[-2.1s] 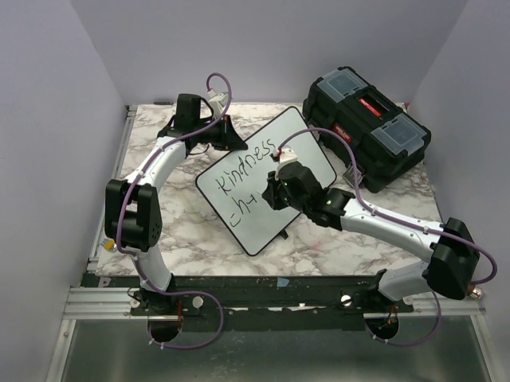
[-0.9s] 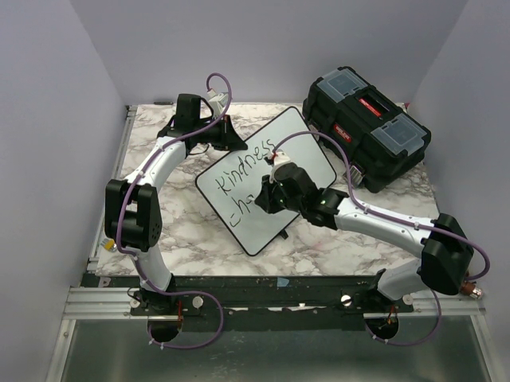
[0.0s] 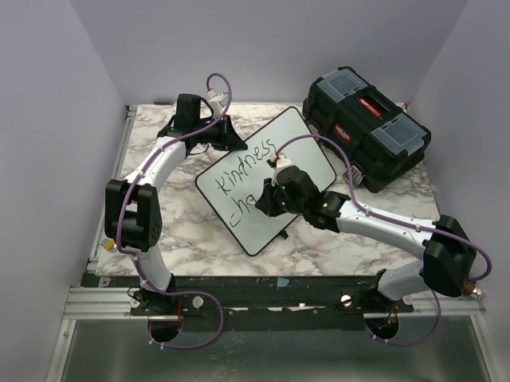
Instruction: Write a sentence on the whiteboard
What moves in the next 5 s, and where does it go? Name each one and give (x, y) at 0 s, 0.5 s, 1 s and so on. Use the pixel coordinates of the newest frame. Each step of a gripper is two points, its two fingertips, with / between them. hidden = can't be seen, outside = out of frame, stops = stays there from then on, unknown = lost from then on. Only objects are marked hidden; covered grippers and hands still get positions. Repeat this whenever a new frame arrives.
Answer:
white marker pen: (262, 206) (265, 202) (268, 197) (270, 201) (269, 198) (269, 194) (270, 195) (275, 196) (279, 190) (284, 182) (280, 184)
robot's right gripper: (257, 204)/(259, 204) (262, 195)/(264, 194) (263, 194)/(265, 193) (265, 197)/(267, 197) (265, 195)/(266, 195) (264, 189)/(265, 188) (266, 191)/(268, 191) (269, 194)/(271, 194) (273, 187)/(275, 186) (278, 179)/(280, 179) (275, 179)/(277, 179)

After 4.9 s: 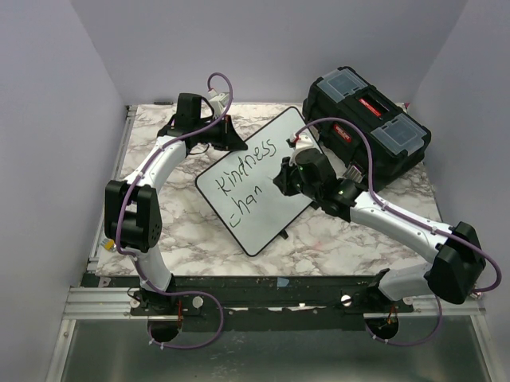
white marker pen: (280, 183) (277, 186) (274, 186) (275, 187) (278, 188) (278, 187) (279, 194) (281, 201) (279, 198) (281, 188) (282, 181)
robot's right gripper: (276, 179)/(277, 179) (273, 183)/(274, 182) (269, 184)/(270, 184) (270, 191)/(271, 191) (274, 185)/(276, 185) (272, 182)/(273, 182) (274, 190)/(275, 190) (276, 199)/(277, 198) (271, 194)/(273, 194) (275, 182)/(276, 182) (277, 179)/(279, 179)

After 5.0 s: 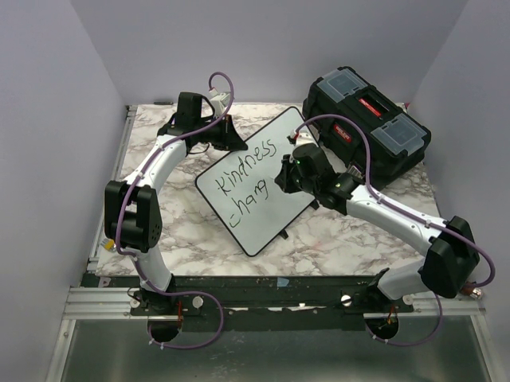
white marker pen: (282, 181) (281, 182) (282, 180) (281, 178) (282, 183) (287, 186) (289, 172) (293, 171) (296, 174) (296, 169) (293, 171)
robot's right gripper: (277, 179)/(279, 179) (275, 180)/(277, 180) (278, 176)/(280, 176) (276, 175)/(277, 175) (275, 182)/(276, 181) (280, 184)/(282, 184) (283, 166)/(285, 166) (288, 168)/(290, 168) (291, 171)/(293, 171) (293, 164)/(295, 164) (289, 167)/(290, 167)

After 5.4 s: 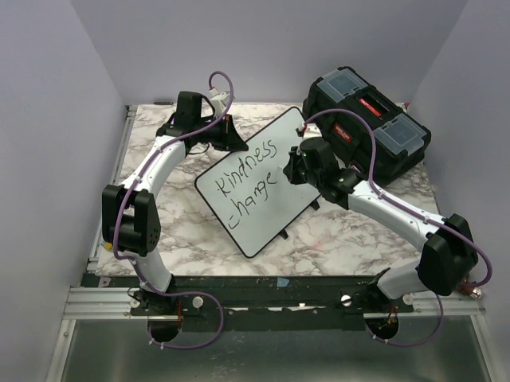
white marker pen: (290, 173) (288, 177) (292, 180) (292, 185) (291, 184) (288, 192) (286, 207) (283, 223) (278, 221) stops
robot's right gripper: (285, 170)/(286, 170) (282, 174)/(283, 174) (288, 176)/(289, 176) (291, 182)/(293, 182) (286, 173)/(287, 172) (279, 205)/(280, 205) (280, 219)/(282, 218) (278, 219)/(280, 218) (274, 216)/(275, 215) (272, 216)/(273, 216) (271, 218)/(272, 218)

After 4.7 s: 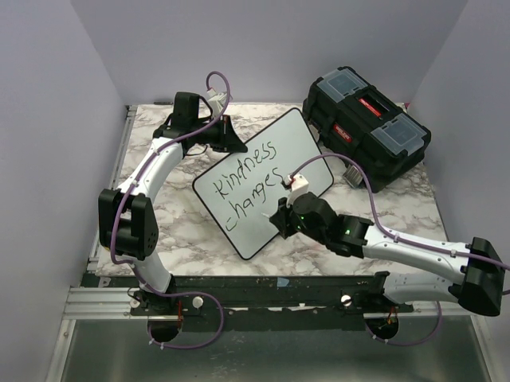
white marker pen: (276, 222) (273, 223) (269, 223) (265, 223) (267, 227) (272, 232) (274, 230) (273, 228) (272, 226) (269, 222) (269, 218)
robot's right gripper: (271, 217)/(273, 217) (269, 219)/(270, 218) (263, 219)/(264, 218) (261, 218)/(262, 217) (260, 219)/(261, 218) (269, 232)/(270, 231) (269, 225)/(270, 224) (269, 223)/(270, 222) (268, 222)/(270, 222) (264, 216)/(266, 216) (264, 213)/(266, 213)

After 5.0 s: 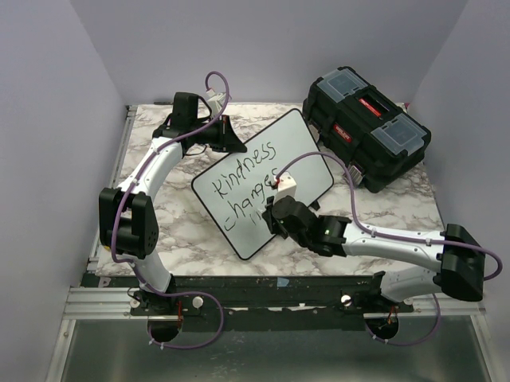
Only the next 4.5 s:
white marker pen: (269, 218) (269, 220) (271, 220) (274, 220) (276, 221) (278, 221) (275, 214) (276, 210) (285, 212) (283, 212)
robot's right gripper: (264, 213)/(266, 213) (263, 214)/(264, 213) (271, 213)/(272, 212) (269, 215)/(271, 215) (272, 217)/(273, 217) (275, 218)/(277, 218) (275, 213)/(277, 212) (272, 206)/(273, 205) (280, 209)/(281, 208) (277, 208)/(278, 208)

